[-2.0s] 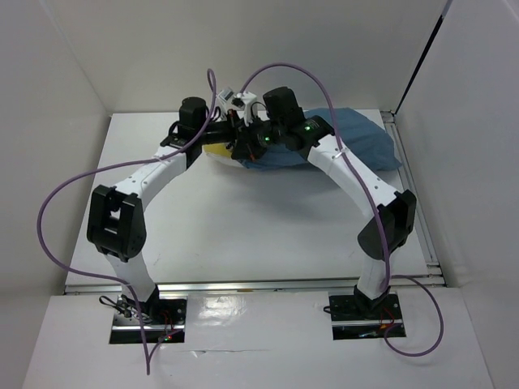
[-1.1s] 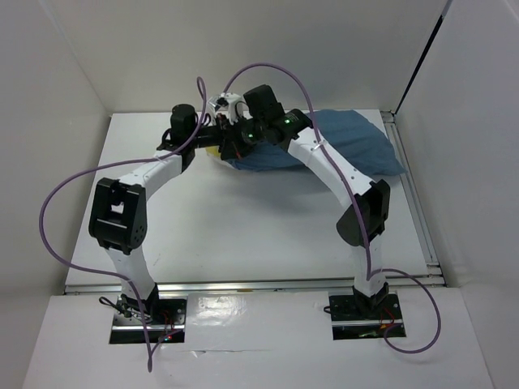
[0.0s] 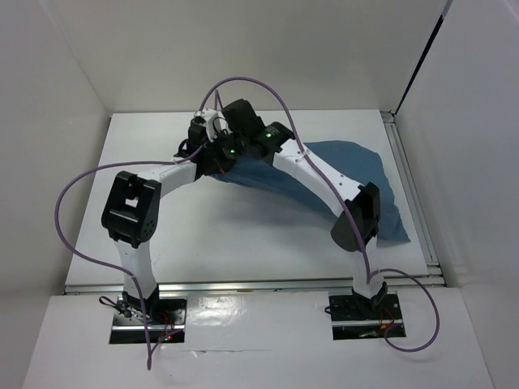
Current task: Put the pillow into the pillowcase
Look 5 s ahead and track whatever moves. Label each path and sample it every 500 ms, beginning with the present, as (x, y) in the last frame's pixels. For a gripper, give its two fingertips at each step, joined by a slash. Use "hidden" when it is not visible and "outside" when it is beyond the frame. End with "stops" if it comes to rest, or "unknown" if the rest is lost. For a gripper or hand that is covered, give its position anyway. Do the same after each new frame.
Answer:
blue pillowcase: (321, 181) (321, 181) (321, 168) (310, 168) (312, 171) (307, 172) (307, 172) (312, 170) (314, 173) stops
cream pillow with yellow edge: hidden hidden (298, 159) (296, 163) (297, 166) (295, 168) (295, 168) (295, 168) (294, 172) (294, 176) (290, 178)
robot's left gripper: (268, 165)/(268, 165) (266, 166)/(266, 166) (252, 166)/(252, 166) (240, 173)/(244, 172) (240, 163)/(251, 170) (221, 158)/(234, 164) (220, 135)/(232, 137) (229, 121)/(239, 120) (226, 120)/(239, 118) (230, 132)/(240, 131) (203, 157)/(218, 152)
robot's right gripper: (201, 173)/(201, 173) (199, 177)/(201, 174) (212, 165)/(223, 150) (260, 131)/(273, 125) (262, 134)/(267, 133) (262, 137)/(265, 136) (256, 152)/(256, 152) (262, 176)/(262, 176) (269, 192)/(269, 192) (284, 203)/(284, 203) (289, 201)/(289, 201)

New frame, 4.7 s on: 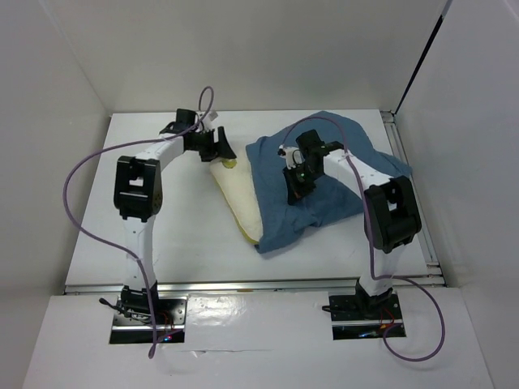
blue pillowcase: (318, 176) (312, 174) (305, 171) (302, 168) (302, 167) (302, 167) (304, 167) (315, 173) (307, 175) (298, 176) (303, 178)
cream pillow with yellow edge: (294, 178) (287, 178) (281, 175) (278, 170) (277, 169) (278, 169) (281, 169) (292, 173) (289, 176) stops
robot's left gripper: (222, 160)/(235, 157) (202, 162)/(217, 156) (190, 178)/(208, 171) (194, 191)/(211, 181) (191, 187)/(205, 174) (201, 180)/(210, 164) (213, 174)/(217, 157) (230, 166)/(230, 166) (226, 155)/(227, 155) (223, 174)/(224, 174) (229, 181)/(230, 182)
robot's right gripper: (289, 203)/(289, 203) (288, 198)/(288, 198) (271, 191)/(271, 191) (258, 181)/(258, 181) (261, 186)/(261, 186) (261, 186)/(261, 186) (260, 185)/(260, 185) (259, 186)/(259, 186) (258, 168)/(260, 168) (276, 108)/(281, 109) (249, 121)/(254, 119)

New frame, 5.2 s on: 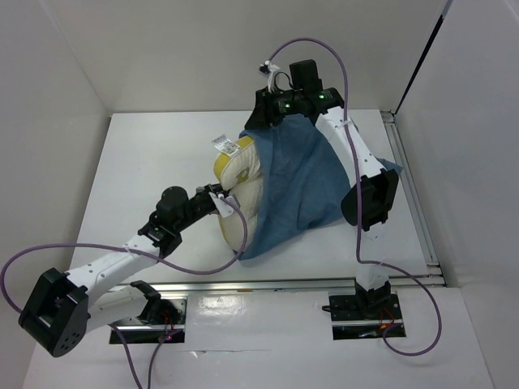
blue pillowcase: (307, 179) (309, 176) (312, 174) (316, 172) (318, 172) (317, 171) (317, 171) (316, 171) (316, 171) (315, 170) (310, 156)
cream pillow with yellow edge: (287, 179) (289, 177) (292, 175) (295, 173) (297, 172) (297, 171) (296, 171) (296, 172) (296, 172) (296, 170) (294, 160)
robot's left gripper: (231, 182)/(231, 183) (231, 181)/(232, 182) (232, 181)/(232, 182) (236, 177)/(236, 178) (238, 172)/(239, 173) (239, 173)/(240, 174) (239, 174)/(239, 175) (239, 174)/(240, 175) (239, 176)/(239, 177) (239, 175)/(240, 176) (241, 167)/(242, 168)
robot's right gripper: (245, 128)/(250, 124) (241, 136)/(246, 131) (244, 136)/(244, 136) (214, 146)/(214, 146) (207, 150)/(211, 145) (246, 123)/(255, 116) (242, 125)/(252, 117) (243, 137)/(252, 129) (250, 136)/(250, 136) (231, 137)/(231, 137) (213, 144)/(213, 144)

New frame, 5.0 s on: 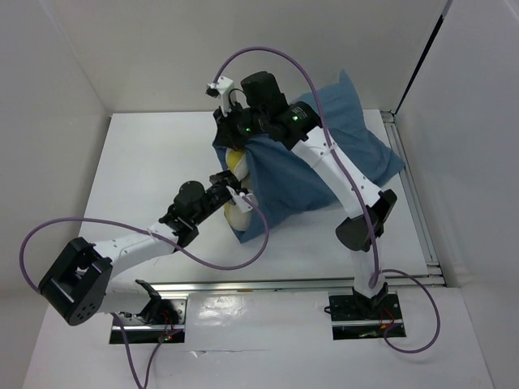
blue pillowcase: (310, 156) (287, 123) (282, 120) (280, 121) (280, 119) (280, 118) (282, 116) (288, 116) (293, 116) (295, 112) (289, 110)
cream pillow with yellow edge: (294, 160) (280, 136) (276, 133) (274, 134) (272, 132) (272, 131) (272, 129) (275, 128) (278, 127) (279, 122) (277, 112)
robot's left gripper: (241, 167)/(242, 168) (244, 150)/(245, 150) (236, 152)/(249, 165) (217, 173)/(231, 182) (201, 185)/(219, 183) (217, 198)/(227, 192) (222, 204)/(232, 196) (238, 204)/(244, 198) (252, 211)/(255, 209) (245, 195)/(245, 195) (213, 162)/(213, 162)
robot's right gripper: (213, 144)/(213, 144) (206, 143)/(206, 143) (213, 130)/(213, 130) (229, 109)/(229, 109) (230, 93)/(230, 93) (232, 87)/(232, 87) (228, 82)/(228, 82) (227, 75)/(227, 75) (227, 73)/(227, 73) (229, 65)/(229, 65) (251, 48)/(251, 48)

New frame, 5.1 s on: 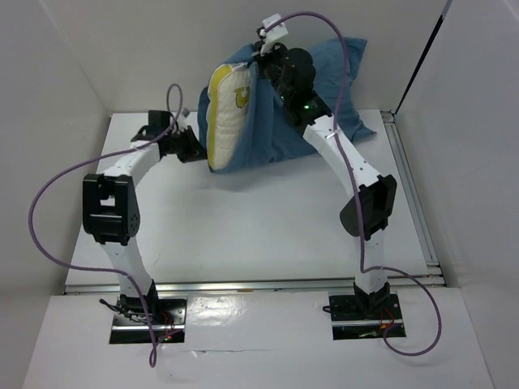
blue pillowcase: (288, 109) (256, 103) (233, 105) (237, 114) (253, 99) (251, 116) (244, 119) (250, 148) (257, 178) (260, 193) (261, 194)
cream pillow with yellow edge: (277, 111) (253, 96) (236, 94) (234, 113) hidden hidden hidden hidden hidden hidden hidden
robot's left gripper: (209, 157)/(209, 157) (186, 78)/(186, 78) (167, 38)/(167, 38) (153, 49)/(153, 49) (129, 23)/(129, 23) (139, 30)/(139, 30) (107, 33)/(107, 33) (71, 15)/(71, 15) (180, 63)/(180, 63) (181, 68)/(207, 76) (244, 128)/(244, 128)
robot's right gripper: (255, 46)/(255, 46) (291, 42)/(291, 42) (308, 29)/(308, 29) (328, 31)/(328, 31) (359, 2)/(359, 2) (339, 18)/(339, 18) (371, 24)/(371, 24) (415, 19)/(415, 19) (324, 60)/(324, 60) (302, 78)/(320, 71) (259, 180)/(259, 180)

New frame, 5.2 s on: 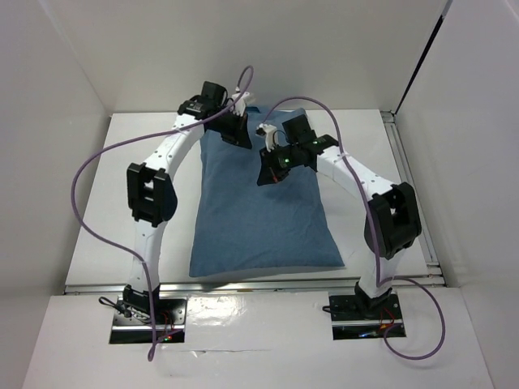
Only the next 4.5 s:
blue pillowcase: (261, 194) (263, 195) (270, 194) (268, 184) (266, 186) (262, 190) (256, 195) (243, 196) stops
robot's left gripper: (252, 147)/(252, 147) (257, 150)/(257, 150) (232, 158)/(232, 158) (222, 159)/(222, 159) (254, 134)/(254, 134) (254, 157)/(254, 157) (233, 179)/(233, 179) (222, 177)/(229, 180) (198, 132)/(217, 140) (191, 155)/(211, 161)
robot's right gripper: (258, 184)/(258, 184) (237, 210)/(237, 210) (274, 198)/(274, 198) (291, 181)/(291, 181) (267, 203)/(267, 203) (287, 199)/(287, 199) (289, 188)/(289, 188) (278, 180)/(290, 176) (303, 139)/(326, 132) (316, 152)/(339, 149)

